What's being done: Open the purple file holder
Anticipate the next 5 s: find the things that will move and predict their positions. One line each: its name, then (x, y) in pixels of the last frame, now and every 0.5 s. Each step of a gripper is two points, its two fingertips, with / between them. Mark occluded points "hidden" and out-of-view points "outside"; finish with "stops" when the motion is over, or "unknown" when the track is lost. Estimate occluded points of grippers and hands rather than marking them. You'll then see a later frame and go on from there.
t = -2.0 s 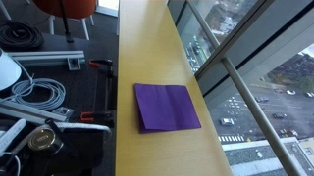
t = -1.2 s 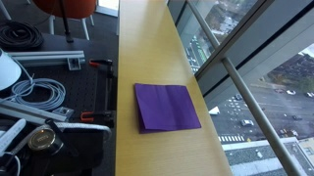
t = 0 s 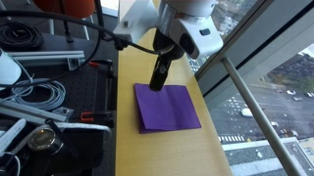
purple file holder: (166, 108) (166, 108) (166, 108) (166, 108) (166, 108) (166, 107) (167, 103) (167, 98) (167, 99) (166, 103) (177, 101)
gripper: (153, 90)/(159, 68) (156, 110)/(160, 90) (152, 128)/(157, 107) (147, 134)/(153, 113) (144, 133)/(150, 113) (147, 132)/(152, 112) (150, 124)/(152, 114) (154, 112)/(154, 112) (161, 99)/(161, 99) (175, 76)/(175, 76) (188, 61)/(187, 61)

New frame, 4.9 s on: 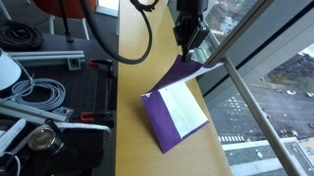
purple file holder: (177, 100) (180, 104) (179, 101) (176, 98) (174, 96) (172, 94) (168, 99) stops
gripper: (187, 62)/(187, 62) (187, 65)/(187, 65) (175, 57)/(175, 57) (162, 49)/(162, 49) (160, 48)/(157, 48) (161, 42)/(151, 41) (155, 42)/(147, 33) (147, 48)/(143, 34) (155, 35)/(149, 19) (156, 30)/(150, 15) (156, 31)/(150, 16)

